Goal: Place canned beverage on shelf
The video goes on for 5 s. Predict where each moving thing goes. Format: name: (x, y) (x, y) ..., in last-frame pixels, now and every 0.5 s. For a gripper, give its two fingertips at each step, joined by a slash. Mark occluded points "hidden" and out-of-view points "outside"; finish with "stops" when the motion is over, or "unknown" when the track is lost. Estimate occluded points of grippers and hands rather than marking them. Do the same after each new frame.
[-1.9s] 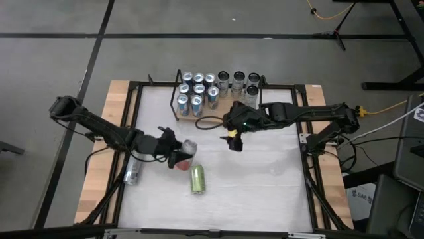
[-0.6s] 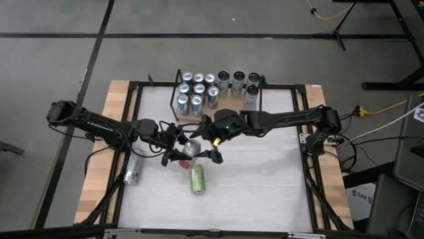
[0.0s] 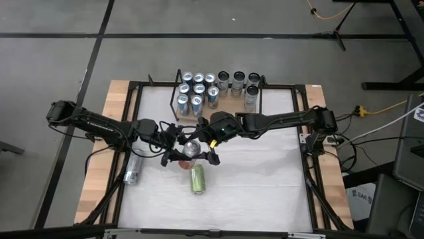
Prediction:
silver and red can: (189, 155) (188, 157) (188, 158) (189, 157) (194, 155) (198, 149) (205, 133) (217, 116) (213, 111) stops
robot's right gripper: (191, 157)/(188, 140) (192, 164)/(186, 147) (190, 163)/(185, 149) (190, 162)/(185, 149) (195, 159)/(190, 145) (198, 154)/(194, 139) (204, 139)/(201, 124) (215, 122)/(215, 108) (211, 118)/(213, 107) (209, 114)/(211, 102) (209, 113)/(211, 101)

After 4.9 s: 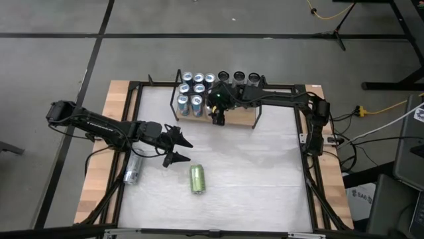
robot's left gripper: (193, 148)/(191, 160) (193, 148)/(191, 160) (193, 148)/(191, 160) (193, 148)/(191, 160) (193, 148)/(191, 160) (193, 150)/(190, 161) (192, 151)/(191, 160) (176, 141)/(182, 150) (141, 161)/(154, 166) (129, 166)/(144, 168) (129, 165)/(143, 167)
robot's right gripper: (209, 114)/(211, 101) (209, 113)/(212, 100) (210, 113)/(212, 100) (210, 113)/(212, 100) (209, 114)/(212, 98) (209, 114)/(212, 98) (215, 112)/(217, 95) (228, 122)/(228, 104) (245, 135)/(244, 117) (235, 134)/(233, 116) (234, 134)/(232, 115)

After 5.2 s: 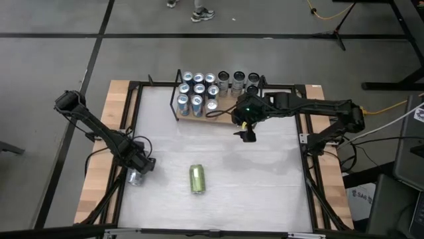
tall silver can with black lid: (138, 169) (154, 167) (182, 160) (193, 143) (199, 132) (208, 135) (217, 138) (226, 141) (225, 141) (224, 142) (223, 144)
robot's left gripper: (133, 167)/(146, 169) (150, 165)/(158, 166) (183, 158)/(187, 161) (195, 136)/(196, 143) (201, 126)/(204, 135) (217, 131)/(218, 141) (229, 138)/(229, 148) (228, 139)/(229, 149) stops
robot's right gripper: (234, 134)/(232, 115) (232, 133)/(231, 115) (226, 141)/(221, 123) (215, 138)/(209, 118) (211, 132)/(208, 113) (215, 135)/(213, 116) (216, 135)/(214, 117) (218, 135)/(217, 117) (219, 135)/(218, 117) (219, 136)/(218, 118) (222, 140)/(220, 122)

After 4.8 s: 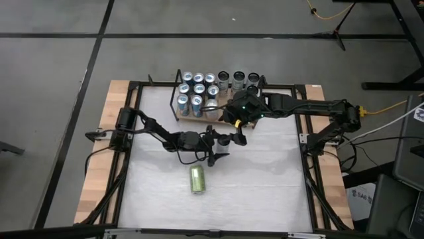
robot's left gripper: (228, 139)/(229, 154) (227, 136)/(229, 151) (216, 135)/(218, 150) (201, 142)/(202, 155) (200, 148)/(200, 160) (199, 150)/(200, 162) (199, 150)/(200, 162) (199, 150)/(200, 162) (199, 149)/(200, 161) (199, 144)/(201, 158) (200, 143)/(200, 158)
robot's right gripper: (221, 139)/(219, 121) (224, 140)/(222, 123) (226, 141)/(223, 124) (226, 143)/(221, 125) (226, 151)/(218, 135) (226, 149)/(218, 133) (225, 149)/(218, 133) (224, 149)/(217, 135) (222, 146)/(219, 136) (219, 135)/(224, 126) (222, 135)/(231, 131)

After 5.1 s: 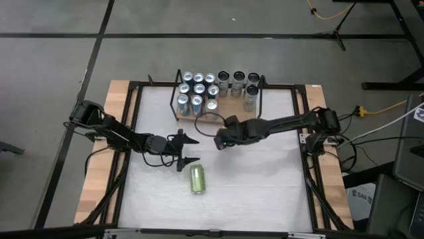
robot's right gripper: (223, 138)/(233, 134) (227, 143)/(238, 137) (227, 144)/(238, 137) (226, 146)/(239, 139) (226, 146)/(240, 138) (226, 150)/(240, 142) (221, 148)/(234, 138) (217, 145)/(228, 132) (217, 144)/(220, 125) (232, 145)/(224, 126) (237, 143)/(226, 128)

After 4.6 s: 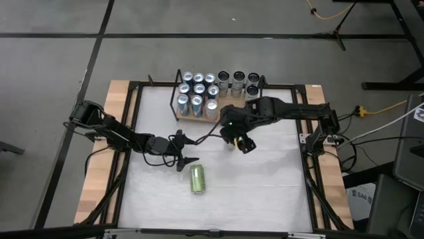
tall silver can with black lid: (231, 141) (231, 141) (231, 141) (231, 141) (231, 141) (231, 139) (235, 136) (240, 137) (244, 138) stops
robot's right gripper: (232, 144)/(224, 126) (236, 143)/(225, 128) (238, 144)/(227, 131) (238, 142)/(227, 129) (235, 143)/(228, 133) (232, 140)/(231, 129) (230, 133)/(240, 127) (242, 137)/(253, 134) stops

